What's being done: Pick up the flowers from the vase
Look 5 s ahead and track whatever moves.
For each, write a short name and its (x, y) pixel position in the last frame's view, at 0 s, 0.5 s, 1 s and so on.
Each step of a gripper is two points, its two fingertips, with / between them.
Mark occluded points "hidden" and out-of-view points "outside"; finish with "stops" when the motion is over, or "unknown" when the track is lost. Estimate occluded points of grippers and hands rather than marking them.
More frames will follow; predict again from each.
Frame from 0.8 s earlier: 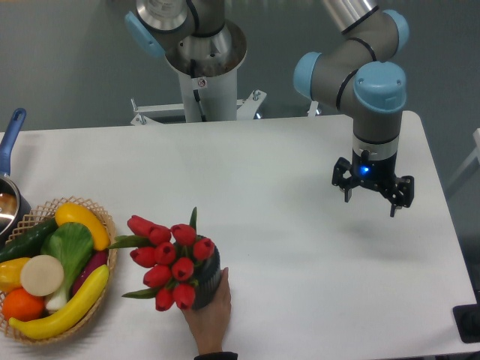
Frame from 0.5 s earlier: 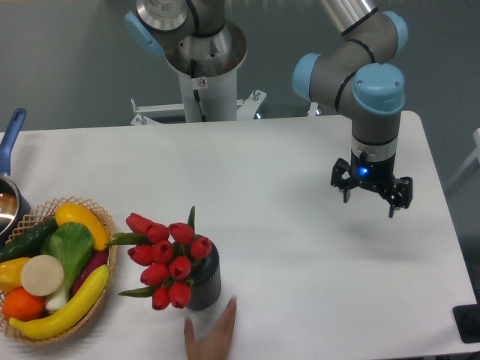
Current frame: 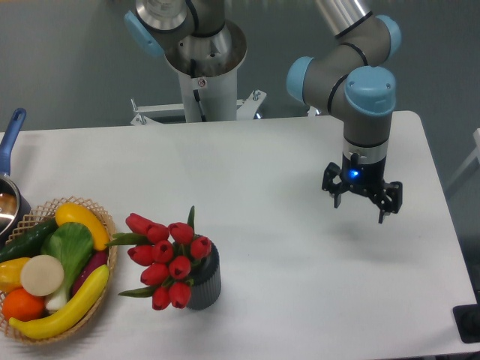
red tulip bouquet: (171, 262) (171, 262) (171, 262) (171, 262) (171, 262) (171, 262) (170, 254) (169, 221) (191, 189) (235, 168) (315, 177)
gripper: (382, 215)/(341, 202) (324, 250)/(285, 229) (273, 250)/(233, 222) (222, 261)/(187, 227) (202, 278)/(170, 242) (180, 266)/(179, 264) (177, 257)/(177, 257) (172, 226)/(172, 226) (190, 199)/(189, 198) (218, 180)/(217, 179) (324, 185)/(319, 183)

